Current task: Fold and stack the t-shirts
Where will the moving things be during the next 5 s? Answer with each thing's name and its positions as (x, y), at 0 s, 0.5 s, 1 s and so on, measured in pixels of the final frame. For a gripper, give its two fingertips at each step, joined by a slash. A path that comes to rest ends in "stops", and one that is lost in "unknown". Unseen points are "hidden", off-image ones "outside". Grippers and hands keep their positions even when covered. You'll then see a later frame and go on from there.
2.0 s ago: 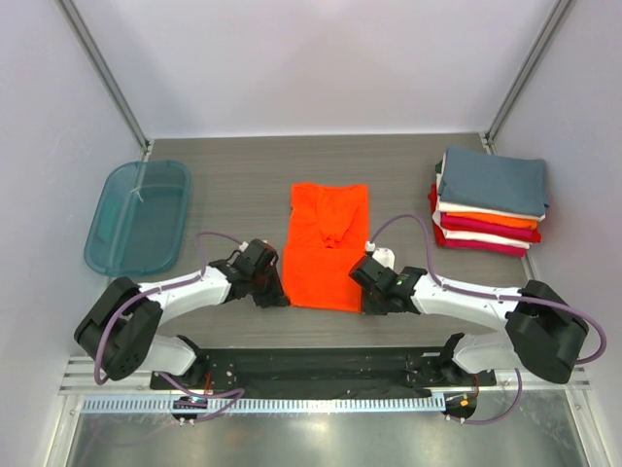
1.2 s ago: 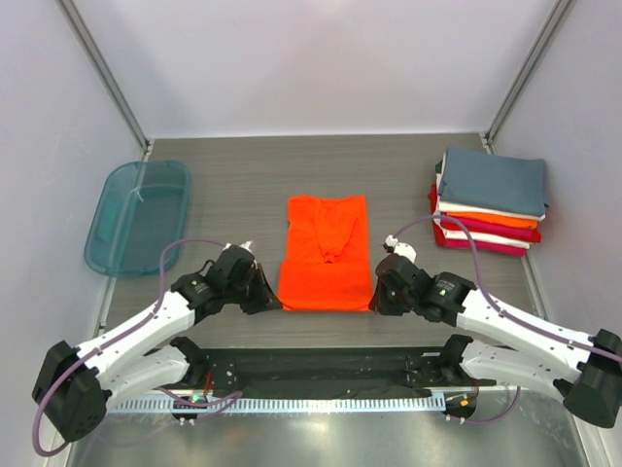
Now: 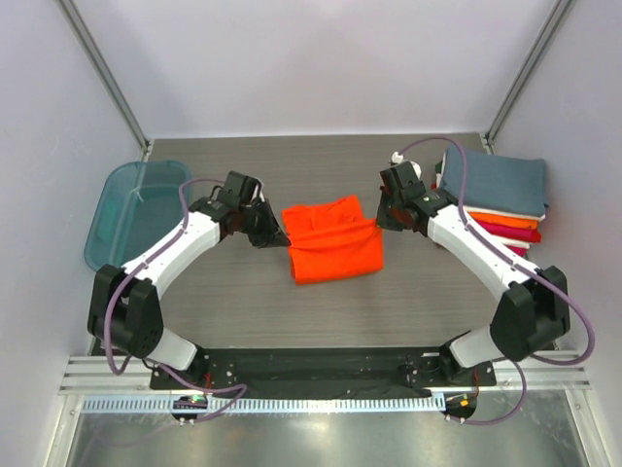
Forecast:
orange t-shirt: (333, 241) (329, 223) (329, 226) (329, 231) (329, 233) (329, 233) (329, 231) (331, 219) (340, 196) (412, 167) (488, 174)
robot's left gripper: (289, 242)/(289, 242) (272, 209)/(287, 193) (283, 221)/(297, 209) (289, 235)/(298, 228) (282, 240)/(297, 230) (288, 225)/(297, 219) (289, 219)/(297, 214) (295, 211)/(295, 211) (300, 192)/(300, 192) (362, 153)/(362, 153) (448, 150)/(448, 150)
robot's right gripper: (381, 223)/(381, 223) (347, 176)/(370, 183) (352, 203)/(368, 208) (357, 230)/(370, 235) (363, 233)/(381, 239) (358, 213)/(369, 217) (359, 209)/(367, 212) (360, 208)/(360, 208) (372, 176)/(372, 176) (462, 146)/(463, 146) (559, 154)/(559, 154)

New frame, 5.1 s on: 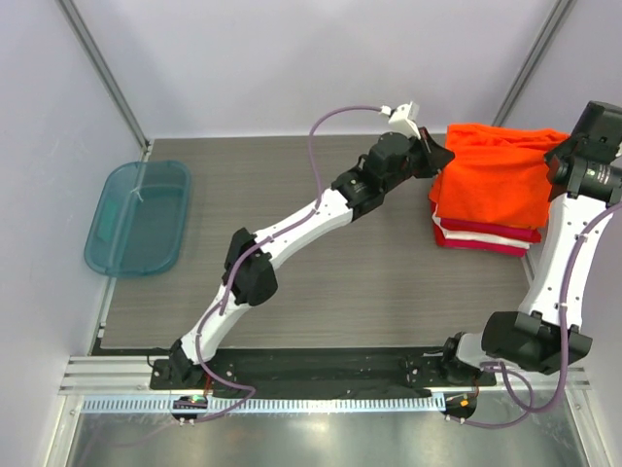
orange t-shirt: (499, 176) (501, 163) (502, 165) (501, 170) (500, 180) stops
robot's left gripper: (452, 152)/(452, 152) (464, 134)/(464, 134) (461, 139)/(461, 139) (455, 144)/(456, 144) (393, 129)/(409, 120) (371, 128)/(391, 121) (306, 170)/(330, 163) (283, 186)/(308, 179) (282, 192)/(307, 185) (274, 202)/(299, 196) (262, 207)/(291, 201)
robot's right gripper: (564, 158)/(564, 158) (571, 155)/(571, 155) (568, 153)/(568, 153) (561, 156)/(561, 156) (529, 138)/(548, 160) (523, 143)/(540, 159) (467, 146)/(468, 146) (451, 187)/(451, 187) (510, 159)/(510, 159) (517, 187)/(517, 187) (475, 142)/(475, 142)

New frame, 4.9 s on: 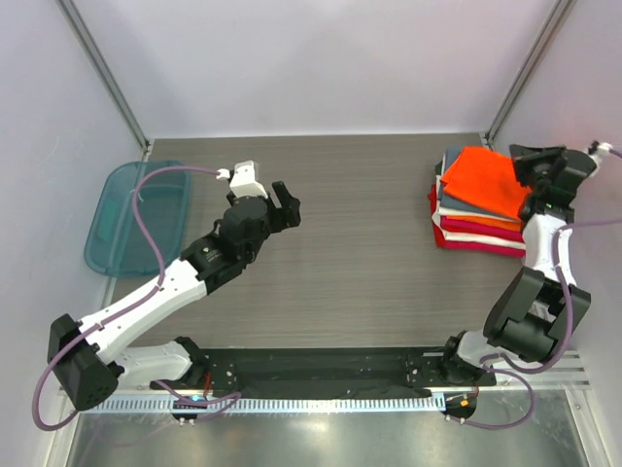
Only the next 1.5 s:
robot's left gripper: (270, 205)/(297, 200) (241, 228)/(270, 220) (235, 265)/(266, 264) (239, 261)/(268, 261)
robot's right gripper: (510, 147)/(510, 147) (373, 177)/(373, 177) (366, 257)/(394, 255) (367, 244)/(395, 243)

